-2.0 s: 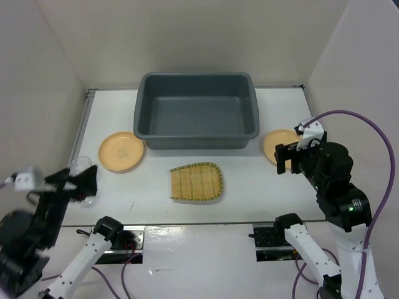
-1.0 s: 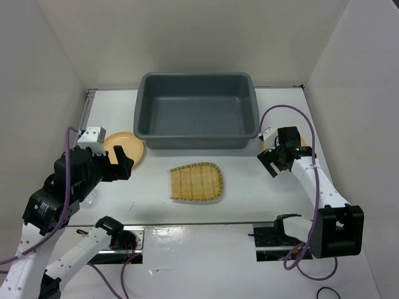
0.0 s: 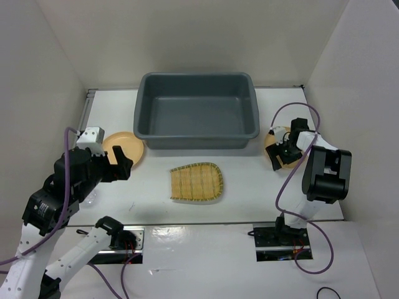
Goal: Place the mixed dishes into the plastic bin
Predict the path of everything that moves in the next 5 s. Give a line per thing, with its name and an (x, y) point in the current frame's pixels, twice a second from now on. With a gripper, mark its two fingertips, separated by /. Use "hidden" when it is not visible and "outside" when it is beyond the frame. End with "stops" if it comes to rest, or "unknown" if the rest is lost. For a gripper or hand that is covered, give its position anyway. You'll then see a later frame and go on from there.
gray plastic bin: (196, 110) (196, 110) (196, 110) (196, 110) (196, 110) (199, 111) (200, 111) (200, 111) (200, 111) (200, 111) (205, 111)
round orange plate: (286, 148) (301, 153) (297, 116) (246, 100) (230, 110) (226, 118) (226, 120) (226, 120) (226, 120) (226, 120) (229, 119)
round orange plate: (121, 151) (121, 151) (121, 151) (121, 151) (121, 151) (121, 151) (121, 151) (121, 151) (121, 152) (123, 152) (131, 151)
robot's left gripper: (108, 160)/(132, 160) (105, 160)/(130, 159) (102, 160)/(127, 159) (99, 160)/(125, 157) (99, 160)/(125, 156) (114, 161)/(138, 155) (118, 159)/(140, 151) (123, 158)/(142, 147) (115, 159)/(132, 146) (118, 177)/(131, 163) (123, 177)/(130, 169)
robot's right gripper: (274, 169)/(288, 163) (283, 157)/(283, 157) (280, 119)/(280, 119) (228, 105)/(228, 105) (216, 115)/(216, 115) (217, 131)/(221, 126) (287, 79)/(314, 69) (308, 115)/(338, 114) (299, 119)/(327, 119) (294, 123)/(321, 123) (293, 125)/(321, 124)

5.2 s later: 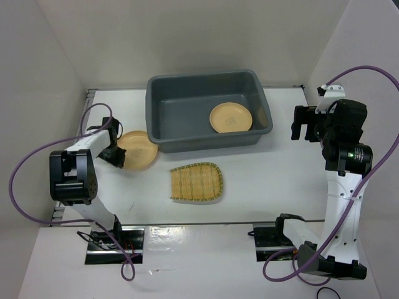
round orange plate: (135, 150) (124, 127) (135, 83) (190, 75) (226, 106) (232, 115) (234, 116) (233, 116) (233, 116) (233, 114) (233, 111)
robot's left gripper: (121, 167)/(121, 167) (112, 148)/(112, 148) (105, 98)/(105, 98) (183, 80)/(183, 80) (205, 115)/(205, 115) (213, 122)/(213, 122) (206, 123)/(219, 114) (148, 119)/(167, 107) (148, 166)/(163, 155) (166, 166)/(179, 154) (166, 156)/(177, 143)
robot's right gripper: (293, 126)/(320, 124) (290, 128)/(317, 127) (287, 131)/(313, 129) (286, 133)/(311, 131) (286, 135)/(312, 133) (289, 135)/(315, 133) (283, 143)/(307, 139) (254, 168)/(268, 152) (227, 176)/(236, 161) (215, 179)/(226, 170) (211, 179)/(223, 173)

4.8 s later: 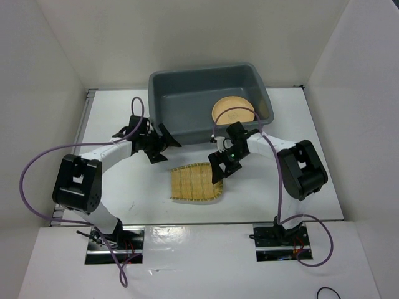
woven bamboo tray: (196, 183) (198, 182) (205, 180) (208, 123) (229, 107) (234, 106) (232, 108) stops
clear plastic cup: hidden hidden (84, 169) hidden hidden hidden (84, 169) (84, 169) (85, 169) (90, 149) (98, 82)
robot's left gripper: (168, 159)/(180, 146) (161, 155)/(172, 142) (152, 151)/(163, 137) (148, 156)/(159, 143) (140, 160)/(151, 146) (138, 164)/(149, 150) (136, 166)/(147, 151) (97, 143)/(113, 127) (83, 168)/(97, 152) (91, 161)/(91, 161) (102, 74)/(102, 74)
robot's right gripper: (213, 182)/(224, 176) (213, 179)/(217, 177) (219, 168)/(220, 168) (229, 122)/(230, 121) (249, 96)/(250, 96) (250, 97)/(251, 97) (246, 95)/(257, 95) (250, 116)/(270, 109) (266, 160)/(288, 149) (270, 160)/(293, 152) (265, 162)/(287, 152)

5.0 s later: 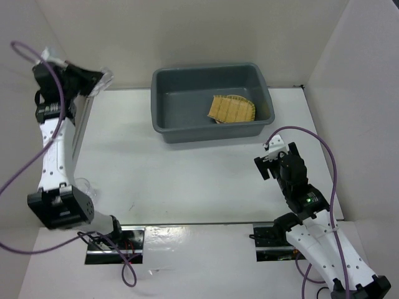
clear plastic cup: (97, 82) (171, 111) (180, 120) hidden hidden hidden hidden hidden hidden hidden hidden
clear plastic cup: (82, 191) (82, 191) (82, 191) (82, 191) (82, 191) (82, 191) (84, 187) (81, 118) (159, 81) (177, 104) (173, 111)
robot's left gripper: (102, 74)/(102, 74) (180, 106)/(180, 106) (185, 124)/(187, 124) (143, 92)/(165, 88) (77, 178)/(89, 159) (76, 189)/(86, 170) (87, 182)/(90, 178) (80, 109)/(80, 109) (168, 67)/(168, 67) (187, 106)/(187, 106) (178, 106)/(183, 106)

